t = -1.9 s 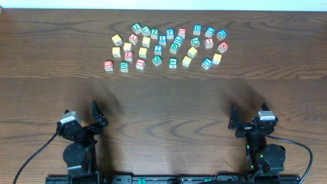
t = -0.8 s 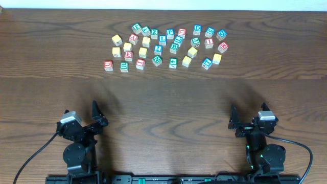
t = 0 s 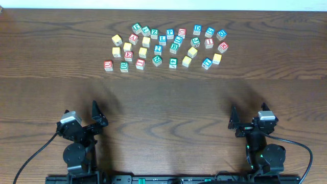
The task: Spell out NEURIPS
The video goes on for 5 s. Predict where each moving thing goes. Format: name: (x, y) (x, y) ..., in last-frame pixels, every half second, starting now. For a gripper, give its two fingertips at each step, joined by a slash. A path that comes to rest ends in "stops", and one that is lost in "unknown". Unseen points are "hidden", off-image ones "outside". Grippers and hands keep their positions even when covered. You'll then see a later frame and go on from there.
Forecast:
robot's left gripper: (66, 108)/(92, 101) (66, 108)/(92, 101) (66, 108)/(92, 101) (66, 108)/(92, 101) (66, 108)/(92, 100) (64, 103)/(90, 95) (60, 84)/(88, 76) (60, 73)/(89, 66) (58, 61)/(88, 54) (63, 42)/(91, 36) (63, 42)/(91, 36)
robot's right gripper: (233, 105)/(261, 103) (233, 105)/(261, 103) (233, 105)/(261, 103) (233, 105)/(261, 103) (235, 102)/(264, 100) (236, 101)/(265, 99) (240, 97)/(272, 95) (241, 74)/(274, 70) (236, 39)/(268, 33) (224, 16)/(252, 10) (217, 29)/(241, 26)

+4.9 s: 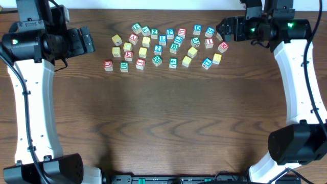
robot's left gripper: (63, 42)/(91, 36) (68, 42)/(96, 37) (95, 48)/(120, 44) (99, 47)/(123, 44) (99, 39)/(124, 36) (103, 43)/(126, 40) (106, 48)/(128, 44) (117, 45)/(139, 42) (128, 43)/(151, 43) (125, 33)/(150, 33) (105, 33)/(132, 31)

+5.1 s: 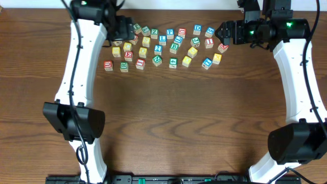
robot's left gripper: (101, 33)/(127, 31) (95, 36)/(121, 33) (91, 23)/(117, 20) (91, 28)/(118, 25) (92, 32)/(118, 28) (105, 36)/(130, 34) (111, 41)/(135, 39) (115, 46)/(138, 44) (110, 49)/(132, 45) (111, 49)/(132, 45) (113, 46)/(133, 42)
robot's right gripper: (216, 33)/(240, 30) (215, 34)/(238, 32) (217, 41)/(241, 40) (214, 40)/(238, 41) (195, 31)/(218, 30) (192, 35)/(217, 35) (208, 34)/(230, 37) (211, 36)/(234, 40) stops

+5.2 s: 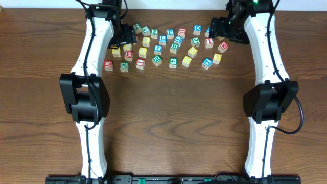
robot's left gripper: (114, 43)/(134, 39) (117, 41)/(137, 37) (119, 44)/(137, 41) (120, 46)/(137, 43) (120, 49)/(137, 46) (122, 49)/(139, 46) (137, 51)/(155, 50) (151, 51)/(167, 56) (155, 56)/(166, 63) (157, 56)/(166, 62) (158, 58)/(166, 63)

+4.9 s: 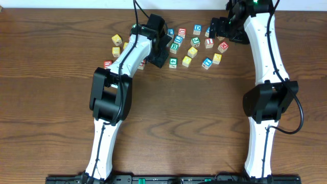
robot's left gripper: (157, 57)/(166, 63) (159, 60)/(165, 63) (157, 60)/(163, 62) (140, 51)/(149, 52) (139, 82)/(147, 82) (142, 86)/(149, 87) (142, 87)/(149, 88) (142, 86)/(150, 87) (142, 72)/(153, 74) (116, 42)/(131, 41) (95, 42)/(110, 40)

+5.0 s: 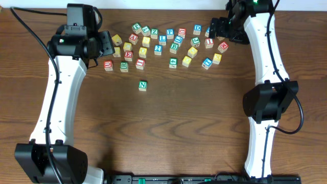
red E letter block: (129, 56) (129, 56) (129, 56) (129, 56) (129, 56) (129, 56) hidden hidden hidden hidden (155, 89)
robot's left gripper: (95, 42)/(110, 40) (99, 46)/(114, 43) (100, 43)/(114, 40) (100, 38)/(113, 35) (108, 43)/(121, 40) (121, 48)/(133, 46) (125, 55)/(136, 54) (128, 54)/(134, 54) (126, 48)/(132, 48) (147, 62)/(155, 63) (156, 88)/(163, 88)

